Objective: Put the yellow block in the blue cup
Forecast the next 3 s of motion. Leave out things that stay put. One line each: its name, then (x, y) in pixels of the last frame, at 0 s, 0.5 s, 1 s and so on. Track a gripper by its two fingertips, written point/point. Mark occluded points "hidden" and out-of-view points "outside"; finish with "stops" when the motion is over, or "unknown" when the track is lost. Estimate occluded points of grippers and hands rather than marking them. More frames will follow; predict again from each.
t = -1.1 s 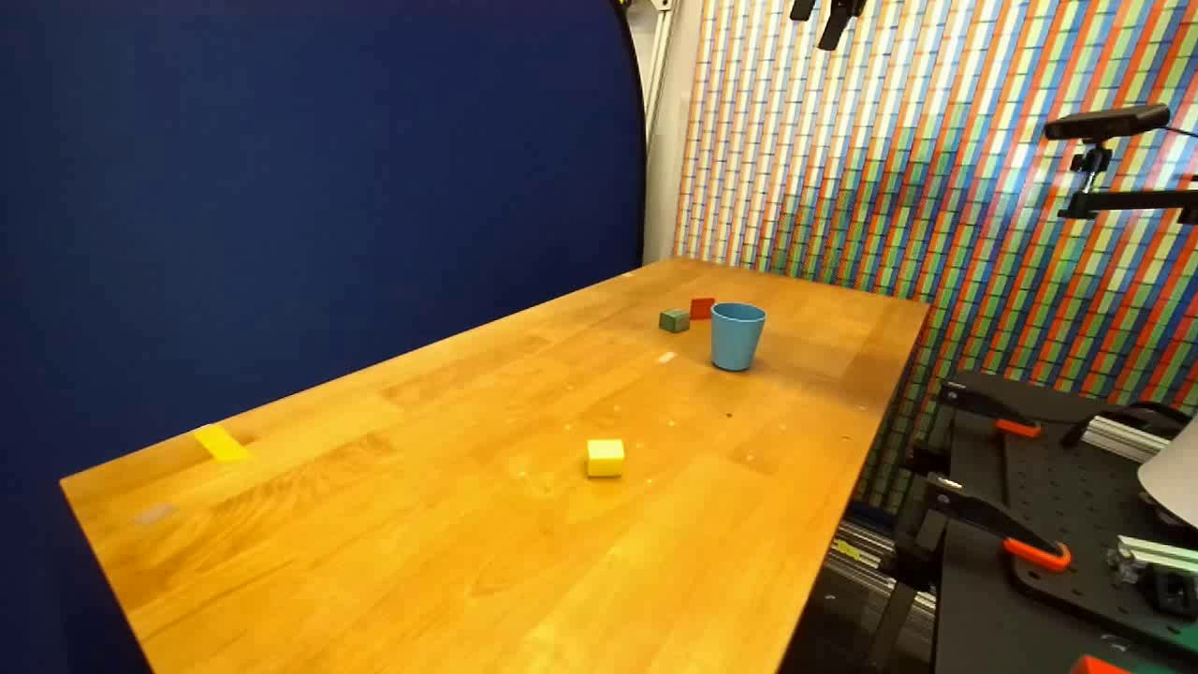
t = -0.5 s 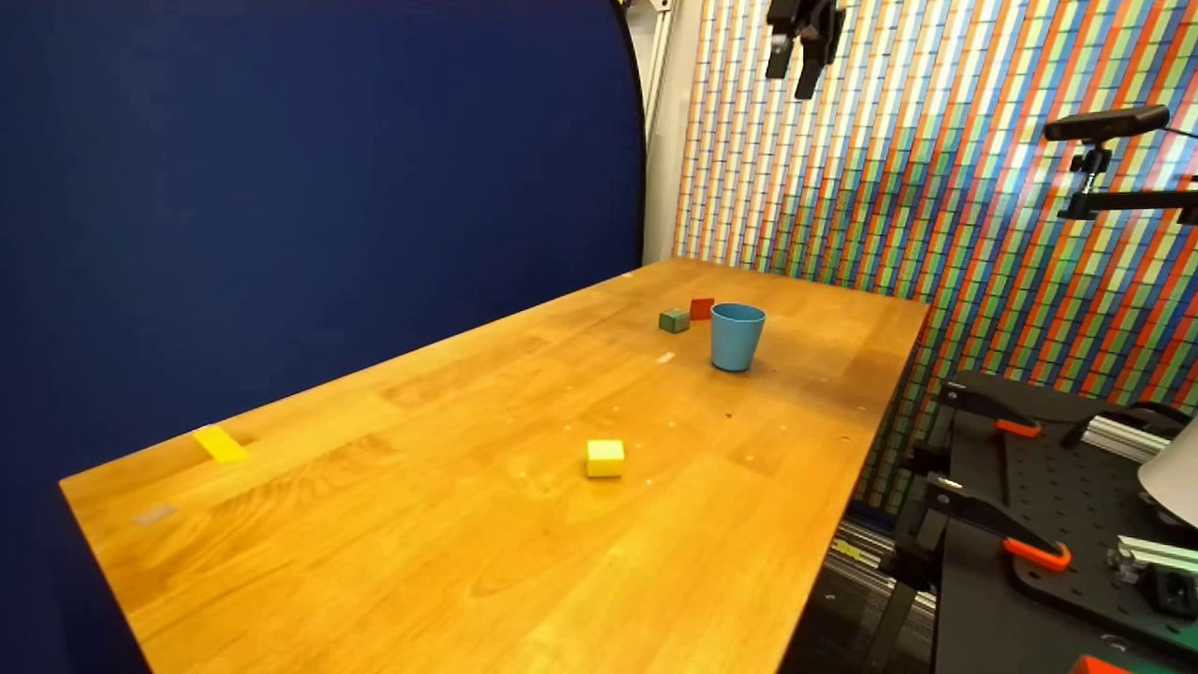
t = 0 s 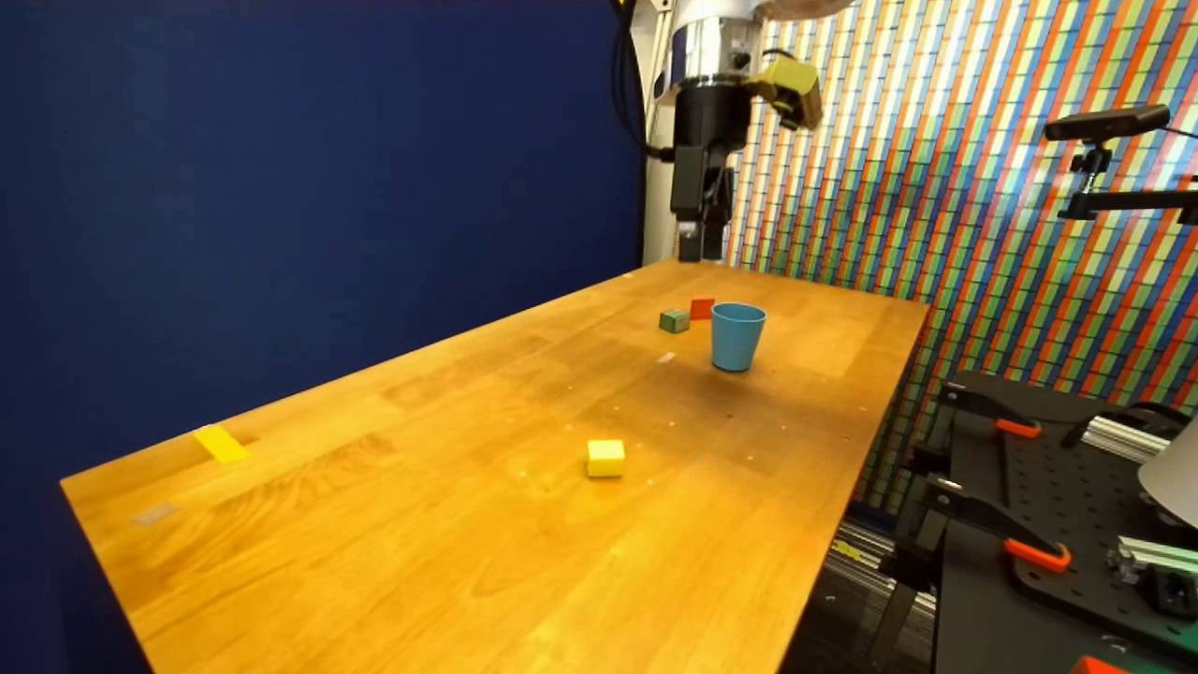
yellow block: (605, 457) (605, 457) (611, 430) (620, 397) (636, 358) (699, 277) (727, 286)
gripper: (710, 262)/(691, 265) (667, 408)/(652, 432) (622, 441)/(615, 481) (603, 454)/(599, 484) (631, 350)/(625, 364) (700, 257)/(690, 267) (728, 295)/(717, 304)

